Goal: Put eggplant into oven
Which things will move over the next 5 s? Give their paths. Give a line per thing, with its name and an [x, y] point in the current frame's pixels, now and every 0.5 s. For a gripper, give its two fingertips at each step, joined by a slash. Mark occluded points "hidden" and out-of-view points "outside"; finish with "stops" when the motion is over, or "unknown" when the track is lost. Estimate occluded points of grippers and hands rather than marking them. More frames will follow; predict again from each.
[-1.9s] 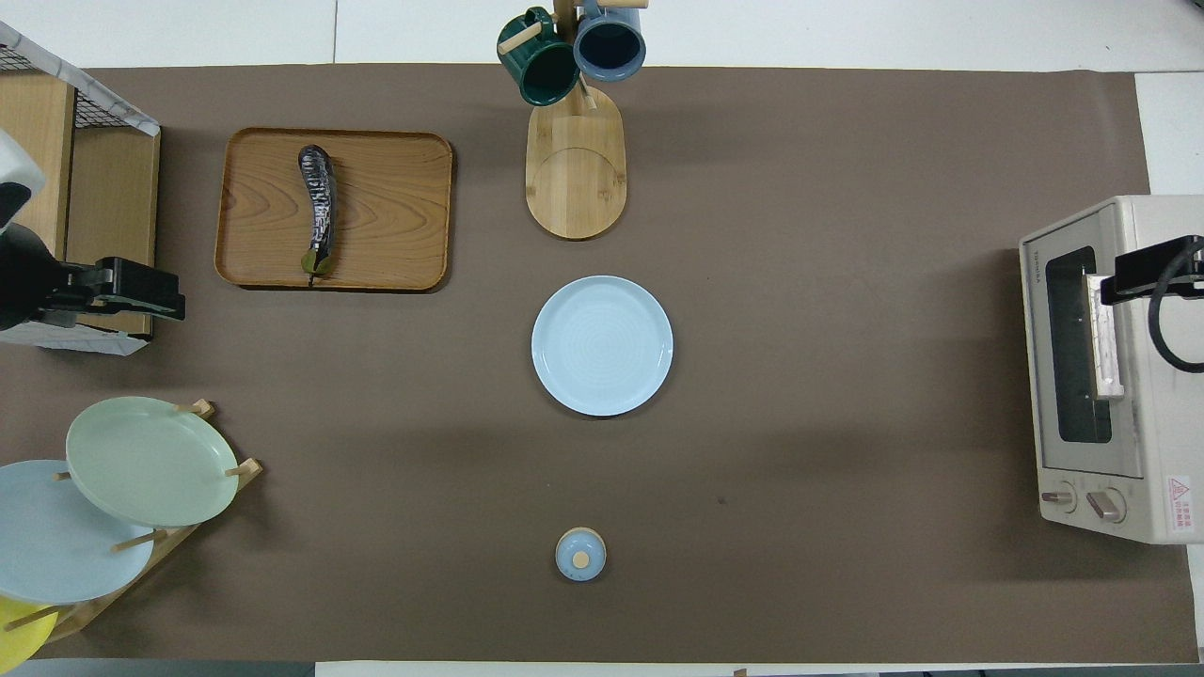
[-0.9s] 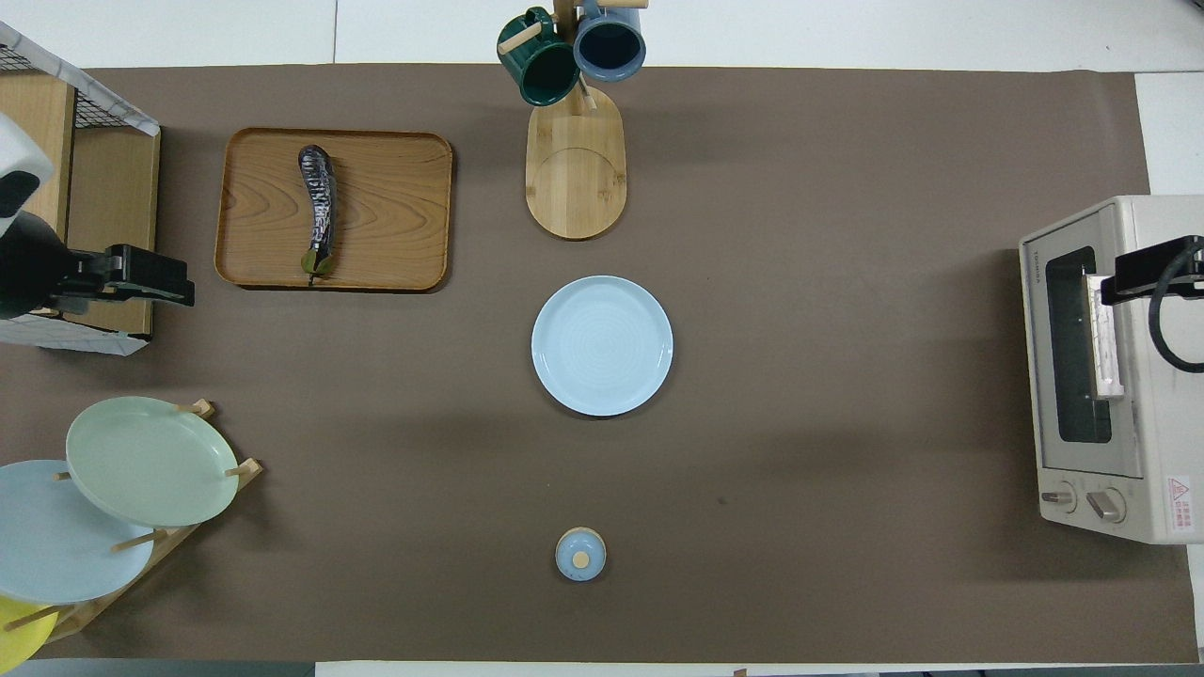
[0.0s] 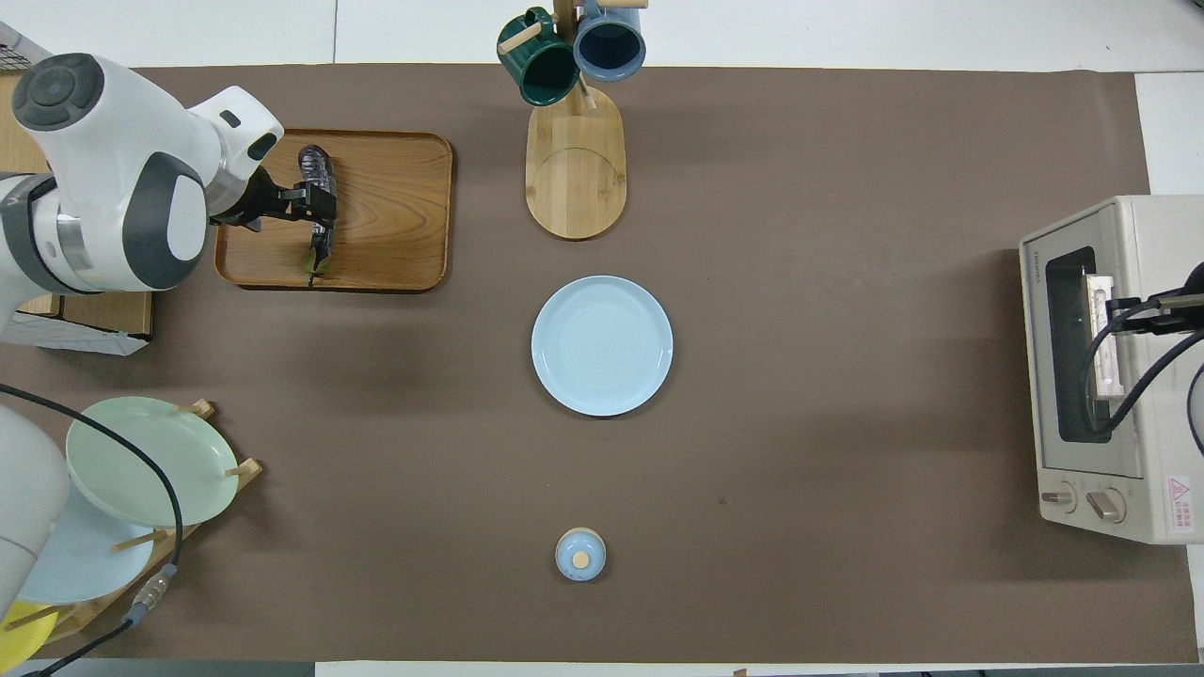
purple eggplant: [318, 211] [318, 211] [318, 211] [315, 203] [346, 218] [463, 287] [582, 352] [595, 357] [595, 357] hidden hidden
toaster oven door: [1082, 342] [1082, 342] [1082, 342] [1045, 343] [1006, 346] [978, 350] stops
left gripper: [324, 216]/[333, 201] [316, 218]/[346, 210] [314, 218]/[337, 212] [309, 209]/[332, 204] [338, 224]/[363, 219] [456, 295]/[482, 289] [574, 360]/[601, 356] [571, 354]/[596, 348] [463, 257]/[469, 239] [283, 236]/[284, 221] [226, 296]/[226, 281]
right gripper: [1108, 305]/[1108, 325] [1095, 327]/[1095, 346] [1088, 333]/[1089, 351] [1034, 334]/[1036, 352] [974, 336]/[975, 353] [925, 336]/[925, 354] [902, 330]/[902, 350] [858, 327]/[858, 348] [829, 313]/[829, 333] [586, 319]/[586, 340] [541, 339]/[551, 349]

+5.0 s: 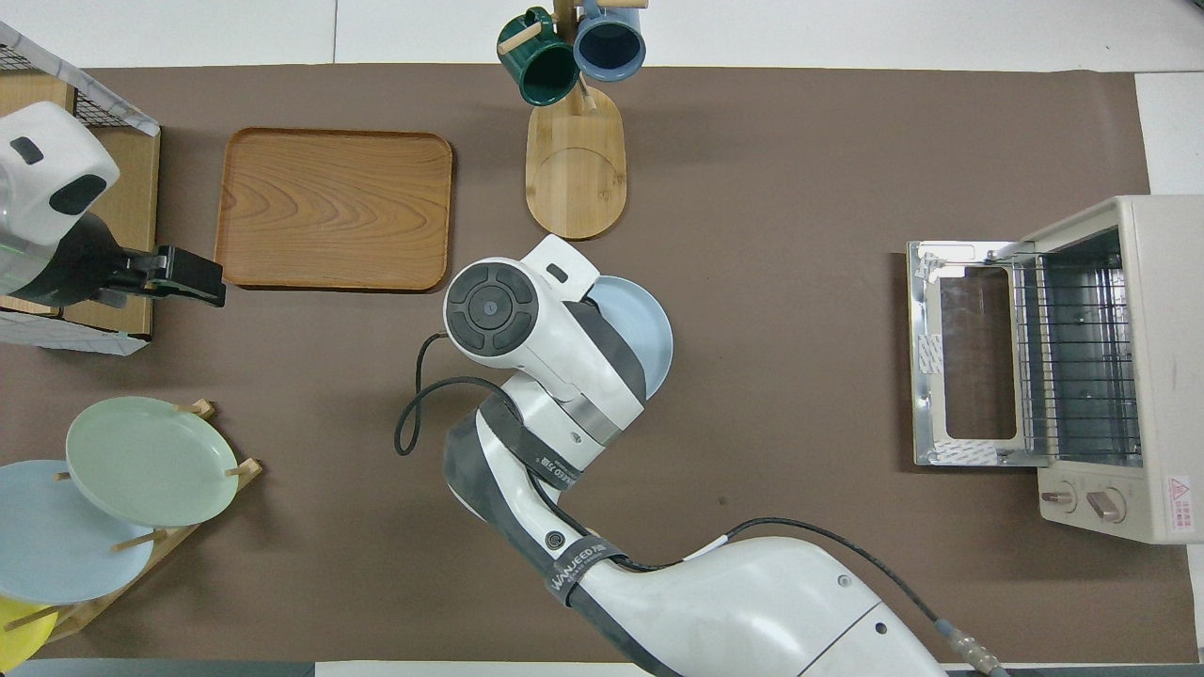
purple eggplant: hidden hidden [609, 357] [743, 350] hidden hidden hidden hidden hidden hidden hidden
light blue plate: [602, 344] [604, 344] [621, 344] [754, 340] hidden hidden hidden hidden [1086, 344] [1110, 346] [1110, 346]
left gripper: [222, 301]/[222, 286] [216, 318]/[216, 302] [212, 329]/[212, 312] [203, 325]/[203, 308] stops
right gripper: [538, 340]/[549, 350] [539, 343]/[549, 350] [554, 343]/[564, 349] [701, 334]/[710, 342] [899, 329]/[908, 337] [984, 333]/[993, 340] [992, 333]/[1001, 341] [1007, 336]/[1016, 345] [1016, 338]/[1023, 352] [925, 333]/[925, 352] [914, 337]/[914, 356]

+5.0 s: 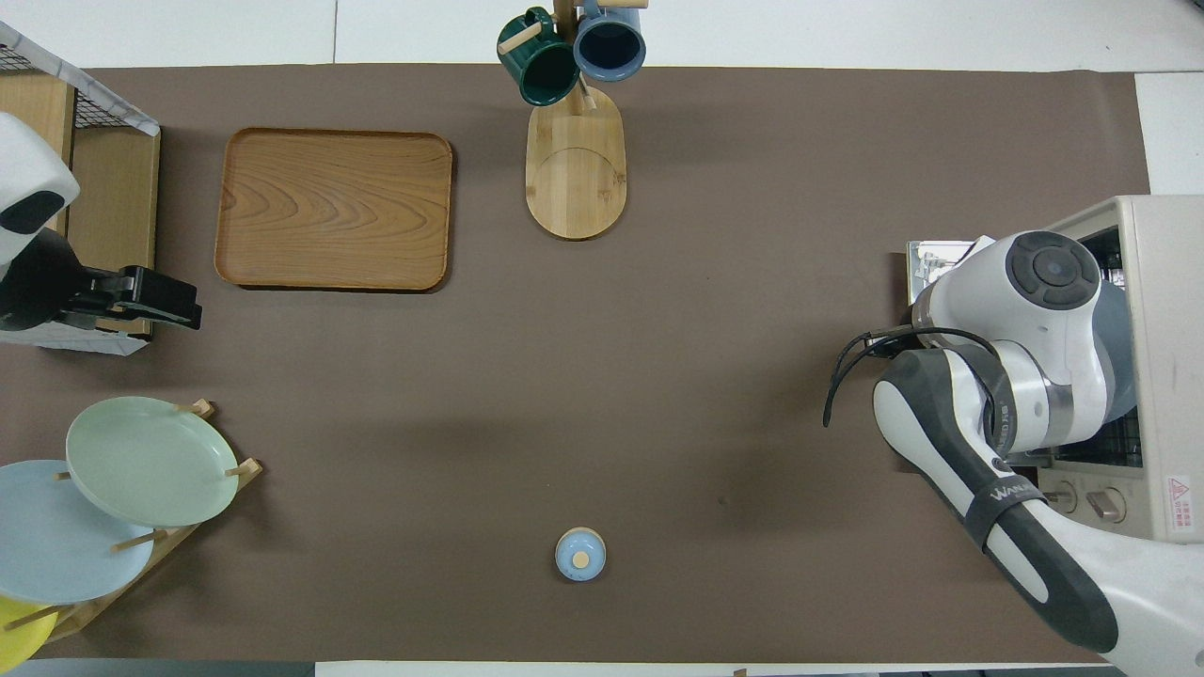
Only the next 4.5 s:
light blue plate: [1110, 346] [1110, 346] [1110, 346] hidden hidden [1134, 346] stops
toaster oven door: [975, 352] [975, 352] [978, 350] [1015, 345] [1043, 344] [1070, 343] [1082, 342] stops
right gripper: [914, 337]/[914, 355] [911, 338]/[911, 357] [915, 338]/[915, 357] [992, 327]/[992, 345] [1033, 321]/[1034, 339] [1065, 317]/[1068, 335] [1071, 303]/[1072, 320] [1082, 290]/[1083, 307] stops

